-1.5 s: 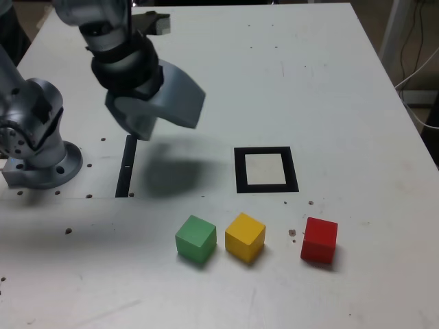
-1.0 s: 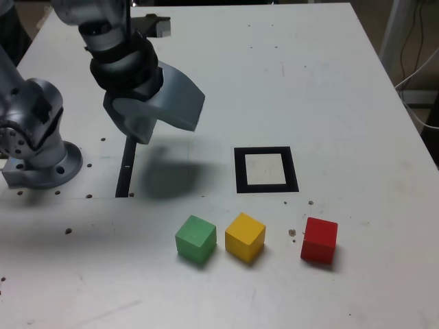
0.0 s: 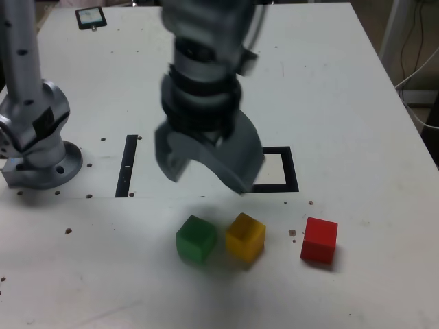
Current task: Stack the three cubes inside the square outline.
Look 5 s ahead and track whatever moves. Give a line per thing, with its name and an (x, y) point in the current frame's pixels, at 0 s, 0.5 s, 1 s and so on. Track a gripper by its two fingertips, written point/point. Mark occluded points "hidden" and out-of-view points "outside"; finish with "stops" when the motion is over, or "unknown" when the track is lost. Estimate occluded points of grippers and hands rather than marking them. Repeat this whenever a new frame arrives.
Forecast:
red cube: (320, 241) (320, 241) (320, 241) (320, 241) (320, 241) (316, 239) (310, 235) (303, 202) (268, 152) (265, 155) (262, 158)
gripper: (245, 197)/(184, 168) (346, 235)/(275, 202) (381, 245)/(304, 212) (359, 252)/(296, 222) (342, 263)/(291, 237) (334, 265)/(295, 245) (328, 263)/(293, 245) (310, 223)/(291, 215) (275, 170)/(257, 164) (271, 174)/(254, 170) (275, 176)/(250, 169)

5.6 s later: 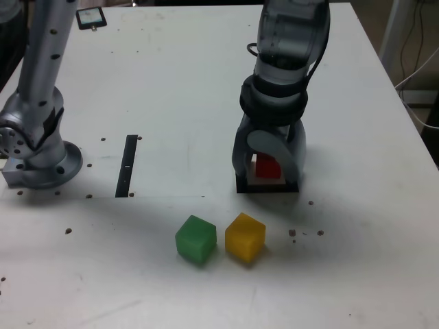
yellow cube: (245, 237) (245, 237) (245, 237) (245, 237) (245, 237) (245, 237) (242, 237) (237, 235) (235, 233) (253, 159) (263, 133)
green cube: (196, 239) (196, 239) (196, 239) (196, 239) (186, 246) (180, 251) stops
gripper: (308, 183)/(250, 166) (306, 187)/(246, 164) (293, 203)/(231, 169) (290, 223)/(230, 187) (281, 253)/(225, 216) (270, 275)/(218, 236) (251, 247)/(225, 231) (240, 249)/(224, 239) (239, 243)/(224, 234) (260, 163)/(243, 156) (269, 140)/(253, 136)

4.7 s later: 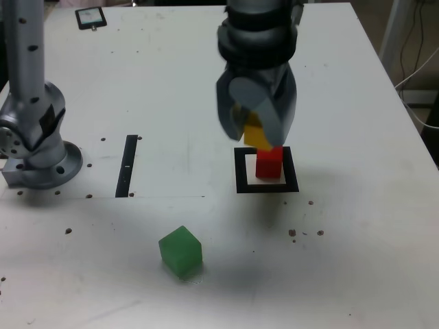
yellow cube: (260, 130) (265, 135) (269, 140) stops
gripper: (267, 138)/(251, 134) (273, 148)/(257, 145) (282, 149)/(261, 145) (291, 150)/(259, 144) (309, 154)/(256, 144) (315, 153)/(252, 140) (287, 152)/(222, 132) (201, 233)/(153, 183) (178, 283)/(143, 229) (182, 275)/(155, 237) (168, 264)/(157, 250)

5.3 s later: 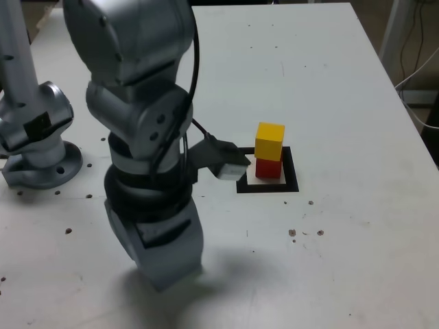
green cube: hidden hidden hidden (237, 104) (256, 113) (265, 118) (266, 121) (270, 123) stops
gripper: (162, 265)/(157, 257) (161, 245)/(159, 241) (178, 155)/(174, 153) (230, 114)/(226, 114) (259, 129)/(255, 129) (263, 128)/(254, 128) (295, 136)/(255, 133) (322, 136)/(254, 131) (316, 119)/(247, 116) (278, 93)/(204, 89) (211, 107)/(145, 99)

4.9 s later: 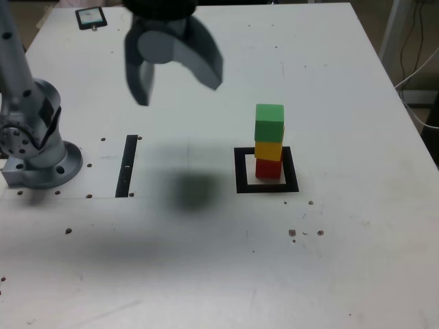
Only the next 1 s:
gripper: (215, 105)/(149, 96) (186, 129)/(120, 121) (163, 142)/(100, 129)

